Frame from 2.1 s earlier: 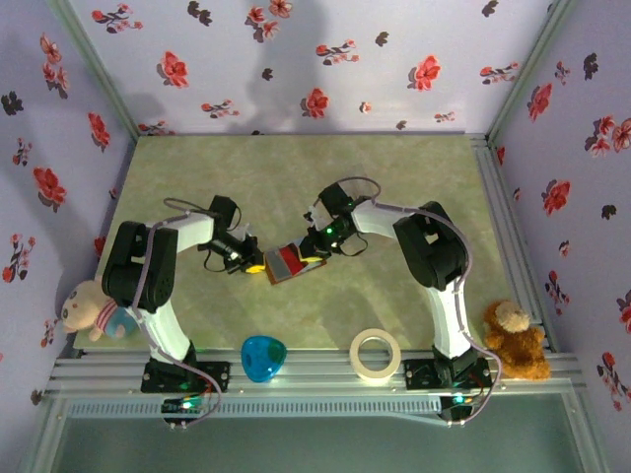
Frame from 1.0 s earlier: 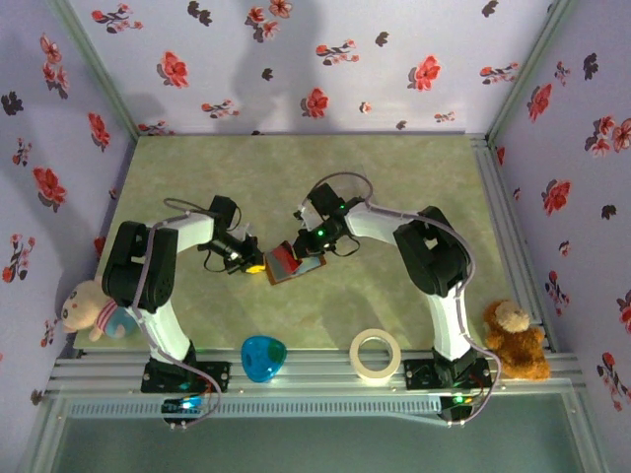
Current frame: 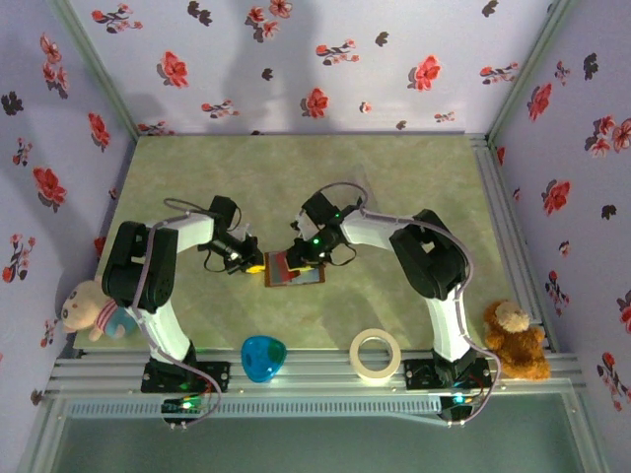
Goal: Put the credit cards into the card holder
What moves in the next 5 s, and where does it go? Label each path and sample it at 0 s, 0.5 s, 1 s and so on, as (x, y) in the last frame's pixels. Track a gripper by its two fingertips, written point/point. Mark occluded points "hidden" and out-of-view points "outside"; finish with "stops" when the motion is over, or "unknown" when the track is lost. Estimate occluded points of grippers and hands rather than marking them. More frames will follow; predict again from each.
brown card holder: (295, 267) (295, 269) (295, 272) (297, 272) (299, 272) (302, 272) (306, 272) stops
robot's left gripper: (264, 268)/(264, 268) (263, 268)/(264, 268) (264, 269)/(265, 269) (265, 270)/(266, 270) (266, 271)/(267, 270) (273, 273)/(274, 272) (278, 282)/(279, 282) (268, 291)/(274, 288) (258, 262)/(268, 259) (257, 249)/(268, 245) (266, 249)/(278, 244)
robot's right gripper: (289, 269)/(295, 269) (294, 272)/(301, 271) (297, 275)/(299, 275) (293, 278)/(294, 278) (295, 278)/(299, 279) (295, 280)/(299, 280) (298, 276)/(310, 277) (321, 257)/(338, 256) (352, 224)/(372, 224) (369, 204)/(388, 205) (361, 204)/(383, 205)

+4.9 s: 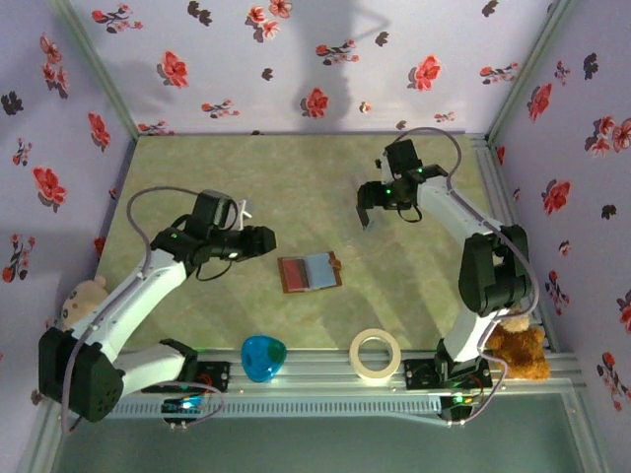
black credit card: (363, 214) (354, 214) (353, 212) hidden (354, 211) (354, 204) (353, 192) (321, 190) (301, 190) (297, 213) (297, 240)
robot's left gripper: (265, 247)/(277, 243) (266, 251)/(278, 247) (266, 251)/(278, 247) (264, 255)/(276, 250) (263, 255)/(275, 251) (262, 256)/(275, 251) (272, 240)/(283, 235) (285, 204)/(290, 204) (289, 198)/(291, 198) (290, 197)/(290, 197) (284, 252)/(285, 252)
robot's right gripper: (363, 202)/(387, 202) (347, 214)/(367, 218) (344, 211)/(374, 206) (359, 214)/(384, 205) (370, 210)/(379, 206) (373, 209)/(374, 208) (363, 194)/(363, 194) (329, 194)/(329, 194) (314, 195)/(314, 195) (307, 201)/(311, 201) (322, 243)/(342, 243)

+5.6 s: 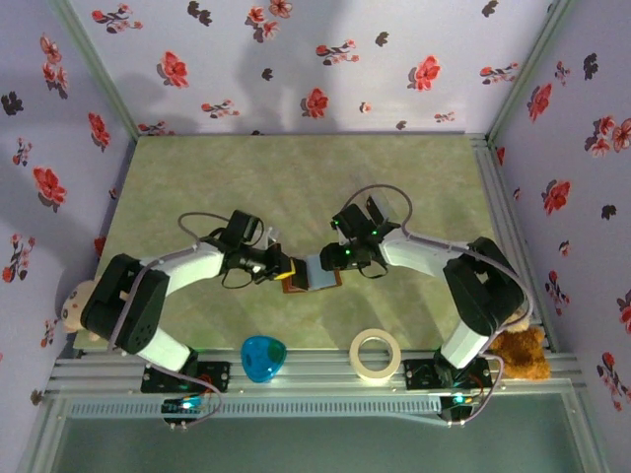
black credit card: (297, 274) (301, 274) (306, 273) (308, 270) stops
robot's left gripper: (294, 272)/(294, 271) (298, 271)/(299, 271) (301, 271)/(302, 271) (303, 269)/(304, 269) (306, 267)/(306, 267) (311, 268)/(311, 267) (309, 267)/(310, 267) (312, 266)/(314, 265) (299, 268)/(307, 265) (311, 267)/(314, 266) (307, 269)/(313, 268)
robot's right gripper: (327, 263)/(342, 261) (327, 264)/(340, 263) (330, 264)/(346, 262) (334, 266)/(348, 266) (333, 264)/(345, 265) (329, 264)/(340, 266) (329, 264)/(340, 266) (328, 263)/(339, 266) (325, 268)/(334, 270) stops

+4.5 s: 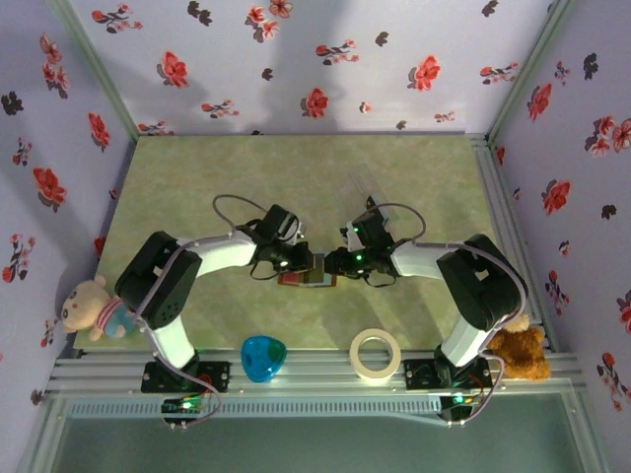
robot's left gripper: (311, 267)/(313, 266) (307, 269)/(314, 268) (305, 270)/(312, 268) (313, 270)/(320, 269) (299, 266)/(306, 264) (279, 271)/(291, 268) (271, 275)/(286, 270) (259, 273)/(274, 268) (278, 272)/(283, 270) (283, 270)/(284, 270) (283, 270)/(283, 270)
robot's right gripper: (325, 269)/(333, 270) (324, 269)/(333, 271) (324, 269)/(333, 271) (324, 269)/(333, 272) (322, 268)/(335, 271) (327, 267)/(348, 265) (318, 266)/(335, 262) (316, 272)/(327, 268) (314, 271)/(324, 268) (306, 266)/(331, 256) (301, 268)/(326, 255)

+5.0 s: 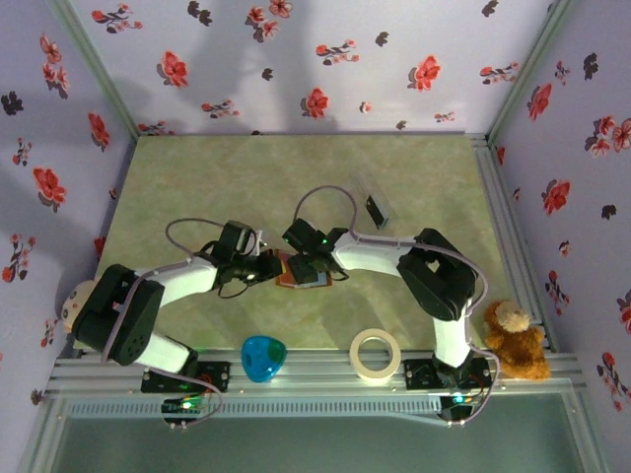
black credit card: (308, 269) (312, 271) (308, 271) (305, 271) (306, 270) (306, 270) (304, 269) (301, 267) (299, 266) (295, 266) (291, 265)
robot's right gripper: (301, 268)/(326, 255) (306, 268)/(333, 257) (303, 266)/(330, 256) (307, 271)/(320, 270) (306, 279)/(318, 279) (308, 281)/(319, 281) (309, 281)/(317, 282) (304, 277)/(309, 278) (294, 274)/(301, 275) (291, 276)/(296, 276) (287, 279)/(297, 278)

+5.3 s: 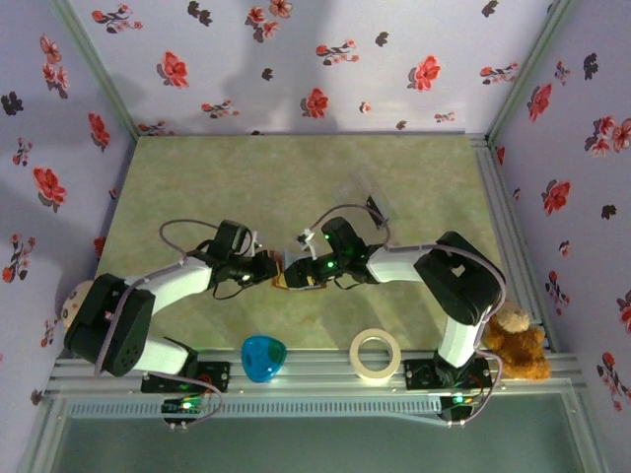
black credit card: (289, 265) (286, 268) (285, 270) (283, 271) (281, 273) stops
black credit card: (375, 211) (375, 211) (375, 211) (375, 211) hidden hidden hidden (370, 208) (333, 242) (305, 270) (307, 274)
clear plastic card stand: (367, 198) (367, 198) (367, 198) (367, 198) (367, 198) (367, 198) (367, 198) (367, 198) (374, 195) (380, 192) (380, 192)
robot's left gripper: (277, 273)/(278, 272) (277, 273)/(278, 272) (276, 273)/(280, 272) (263, 269)/(273, 264) (260, 270)/(270, 265) (258, 273)/(267, 269) (258, 272)/(267, 268) (258, 272)/(267, 269) (263, 278)/(269, 275) (266, 282)/(269, 281) (265, 282)/(266, 281)
robot's right gripper: (282, 283)/(292, 281) (286, 283)/(297, 281) (297, 267)/(318, 261) (347, 216)/(374, 212) (373, 216)/(400, 203) (384, 215)/(402, 205) (393, 207)/(395, 207) (386, 203)/(386, 203) (328, 243)/(328, 243) (318, 272)/(318, 272) (317, 271)/(317, 271)

